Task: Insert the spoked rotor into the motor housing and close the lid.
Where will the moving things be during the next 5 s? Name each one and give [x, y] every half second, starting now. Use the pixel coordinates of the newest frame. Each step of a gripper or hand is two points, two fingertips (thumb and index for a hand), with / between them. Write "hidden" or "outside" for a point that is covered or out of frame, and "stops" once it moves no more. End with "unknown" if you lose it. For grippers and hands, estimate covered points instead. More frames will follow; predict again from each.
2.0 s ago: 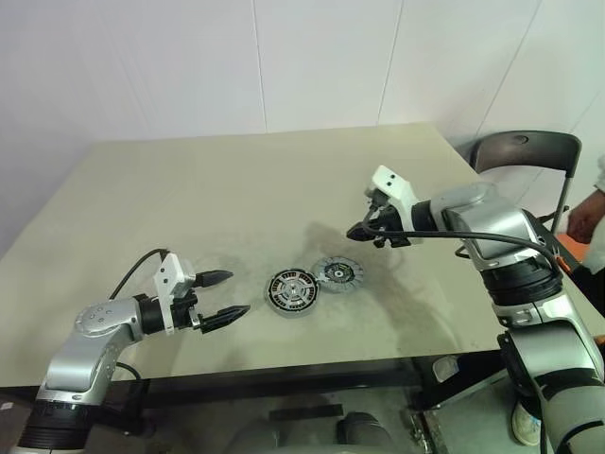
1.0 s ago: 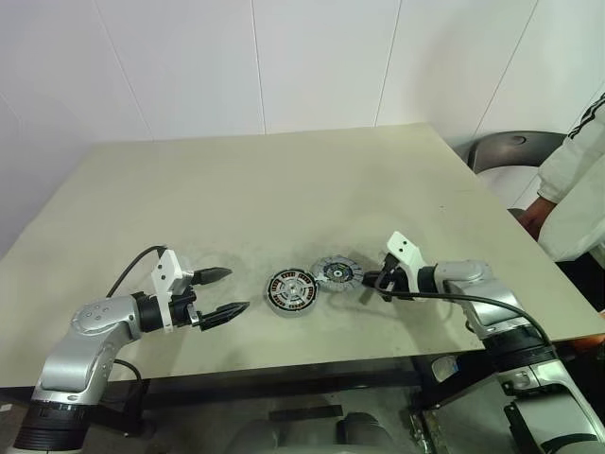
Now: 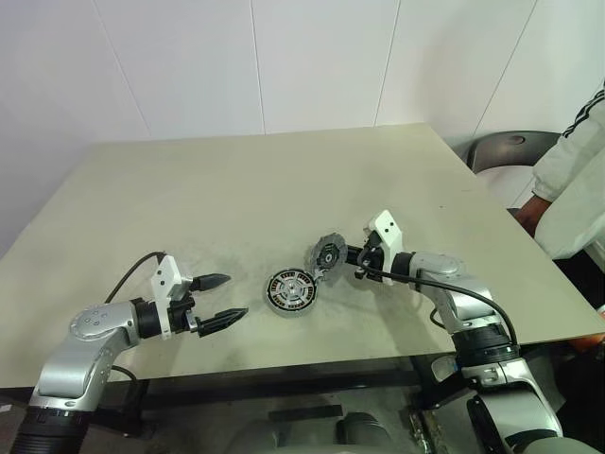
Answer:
round grey motor lid: [328, 256] [314, 261] [295, 278] [292, 284] [291, 287] [301, 282] [317, 272] [333, 262] [337, 263] stops
right gripper: [337, 250]/[337, 253] [319, 252]/[319, 255] [293, 265]/[293, 268] [298, 263]/[298, 266] [310, 257]/[310, 260] [323, 259]/[323, 262] [331, 262]/[331, 265] [340, 264]/[340, 268] [347, 266]/[347, 268] [358, 263]/[358, 266] [381, 262]/[381, 264]
human hand: [518, 230]/[526, 239] [517, 229]/[525, 239] [515, 228]/[523, 237] [500, 206]/[509, 215] [481, 179]/[491, 186] [409, 194]/[421, 204] [374, 219]/[384, 227] [339, 244]/[348, 251] [367, 234]/[375, 241] [416, 214]/[423, 224] outside

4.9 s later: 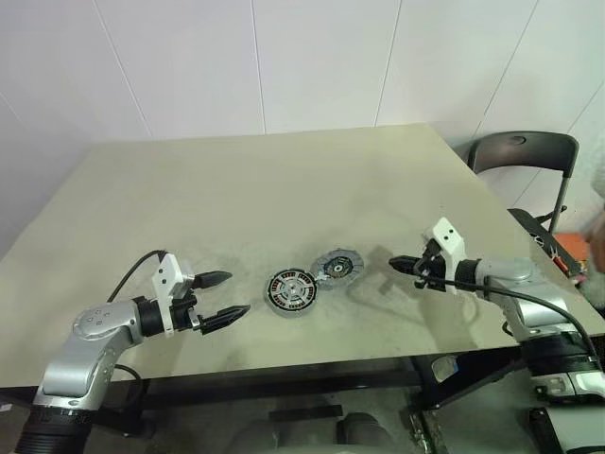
round grey motor lid: [337, 268] [338, 267] [307, 269] [290, 276] [288, 283] [288, 284] [288, 284] [287, 283] [287, 282] [288, 287] [290, 287]
left gripper: [233, 274]/[251, 306] [233, 278]/[251, 310] [231, 280]/[250, 312] [230, 281]/[248, 313] [229, 280]/[248, 312] [229, 279]/[248, 311] [229, 278]/[248, 311] [228, 278]/[248, 309] [228, 278]/[248, 309] [228, 286]/[248, 317] [229, 289]/[248, 321]
right gripper: [389, 261]/[389, 264] [352, 264]/[352, 267] [310, 269]/[310, 271] [294, 275]/[294, 278] [296, 276]/[296, 279] [295, 267]/[292, 281] [293, 264]/[287, 292] [289, 263]/[282, 296] [287, 263]/[280, 292] [287, 267]/[282, 298] [289, 268]/[283, 300]

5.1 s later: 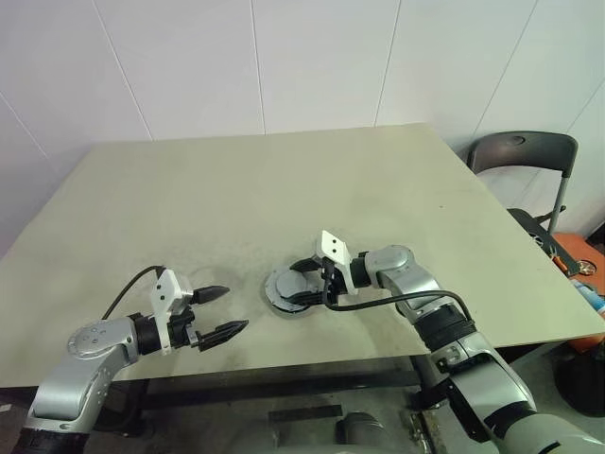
round grey motor lid: [290, 288] [291, 289] [292, 290] [292, 291] [293, 292] [292, 290] [293, 290] [295, 289] [296, 286] [300, 288] [302, 294]
right gripper: [289, 268]/[284, 300] [290, 269]/[284, 301] [290, 270]/[285, 302] [290, 271]/[286, 303] [291, 272]/[286, 303] [290, 270]/[285, 302] [291, 270]/[286, 302] [292, 270]/[288, 301] [295, 267]/[289, 296] [298, 268]/[294, 298] [299, 274]/[297, 305]

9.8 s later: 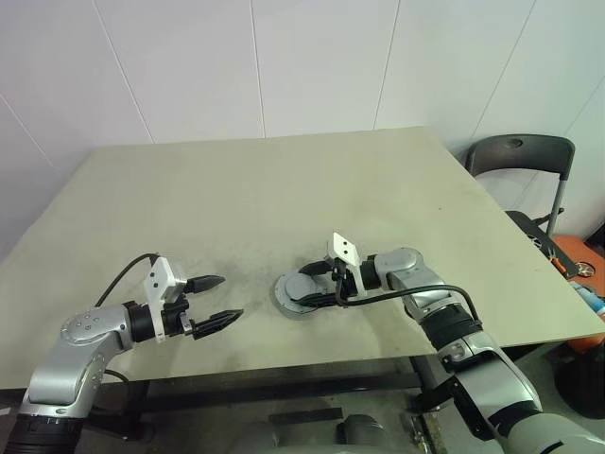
right gripper: [298, 270]/[293, 301] [297, 272]/[294, 303] [298, 271]/[295, 304] [301, 274]/[298, 305] [300, 275]/[298, 307] [300, 275]/[299, 308] [304, 274]/[304, 309] [303, 274]/[302, 310] [298, 274]/[298, 309] stops

